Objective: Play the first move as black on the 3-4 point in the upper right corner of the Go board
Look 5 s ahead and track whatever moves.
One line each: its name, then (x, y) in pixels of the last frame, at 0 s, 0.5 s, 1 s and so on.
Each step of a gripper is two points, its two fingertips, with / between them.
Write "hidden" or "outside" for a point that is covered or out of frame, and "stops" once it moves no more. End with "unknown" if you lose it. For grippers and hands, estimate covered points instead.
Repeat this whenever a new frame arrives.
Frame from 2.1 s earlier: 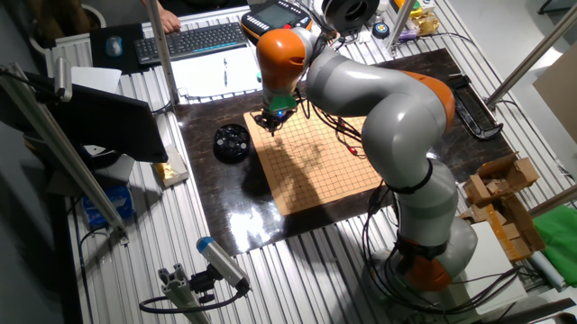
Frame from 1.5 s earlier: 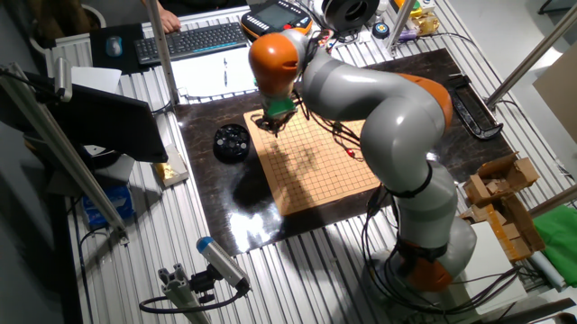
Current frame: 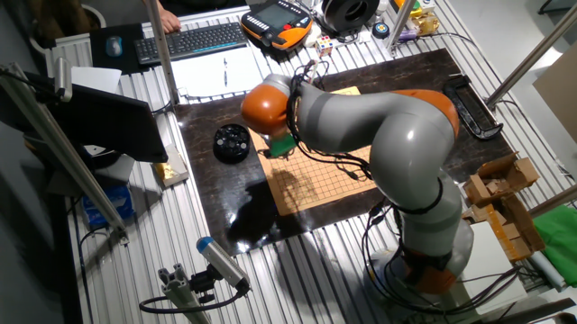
black Go stone: (286, 158) (289, 164) (290, 166) (290, 166) (290, 166) (291, 171) (292, 175) (292, 178) hidden hidden hidden
robot gripper: (287, 160)/(284, 156) (290, 166)/(287, 162) (290, 167)/(288, 163) (291, 167)/(288, 163) (290, 168)/(288, 164) (291, 173)/(289, 168) (292, 177)/(290, 173) (293, 181)/(290, 176) (293, 183)/(291, 178) (294, 185)/(291, 180) (294, 187)/(291, 183)

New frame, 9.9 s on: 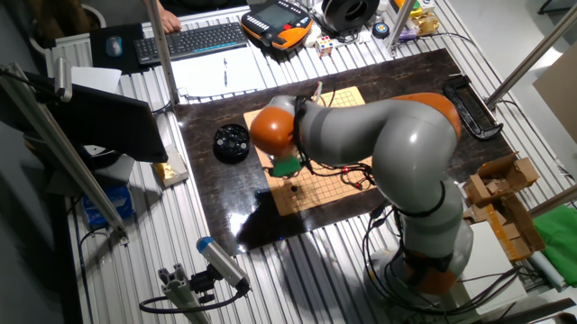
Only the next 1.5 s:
robot gripper: (291, 180)/(288, 172) (292, 168)/(288, 161) (299, 153)/(295, 147) (305, 148)/(301, 143)

